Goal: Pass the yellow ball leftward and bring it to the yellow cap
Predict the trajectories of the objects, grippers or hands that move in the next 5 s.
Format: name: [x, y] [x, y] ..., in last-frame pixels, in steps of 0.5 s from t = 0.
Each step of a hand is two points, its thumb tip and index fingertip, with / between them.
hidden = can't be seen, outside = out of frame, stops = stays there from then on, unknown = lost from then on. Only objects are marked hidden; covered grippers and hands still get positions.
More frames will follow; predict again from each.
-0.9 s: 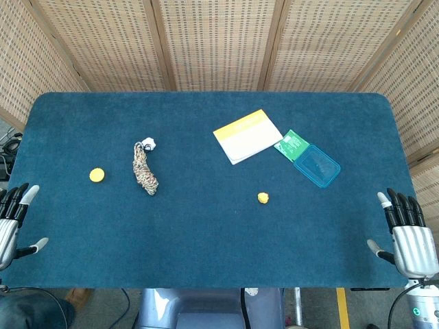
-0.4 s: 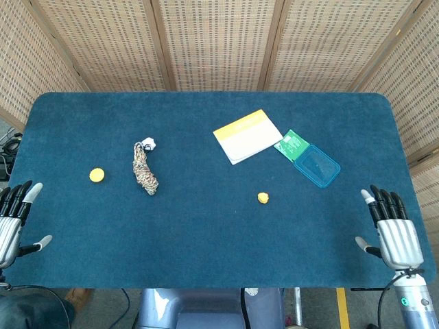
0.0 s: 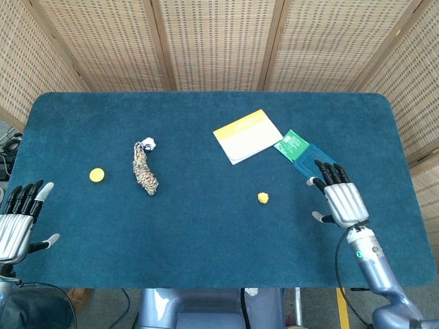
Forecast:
small yellow ball: [263, 198] [263, 198] [263, 197] [263, 196] [261, 197] [248, 202] [212, 216] [189, 227] [185, 230] stops
left robot hand: [58, 235]/[52, 184] [61, 233]/[55, 183] [62, 234]/[57, 183] [62, 234]/[59, 183] [62, 234]/[58, 183] [61, 233]/[57, 183] [61, 232]/[57, 181] [60, 232]/[56, 180] [60, 232]/[56, 180] [59, 232]/[56, 181] [82, 238]/[85, 187]
right robot hand: [313, 213]/[309, 183] [283, 207]/[280, 185] [266, 202]/[265, 186] [264, 202]/[263, 188] [264, 203]/[263, 191] [251, 208]/[250, 196] [216, 222]/[213, 210] [193, 232]/[190, 220] [193, 236]/[185, 216] [206, 228]/[193, 200] [286, 199]/[275, 160]

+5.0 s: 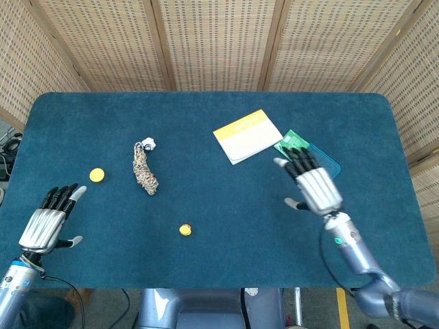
small yellow ball: [185, 230] [185, 230] [185, 230] [185, 230] [185, 230] [185, 231] [177, 216] [140, 185] [108, 171] [98, 171] [93, 173]
left robot hand: [82, 238]/[85, 187] [123, 236]/[140, 191] [160, 239]/[180, 212] [175, 237]/[189, 220] [180, 237]/[191, 224] [183, 238]/[190, 228] [175, 223]/[182, 212] [141, 191]/[144, 179] [110, 177]/[112, 165] [99, 177]/[101, 166] [95, 179]/[96, 168]
right robot hand: [286, 199]/[275, 160] [351, 222]/[354, 174] [355, 234]/[361, 186] [354, 232]/[361, 185] [354, 231]/[361, 185] [355, 230]/[361, 185] [355, 231]/[361, 186] stops

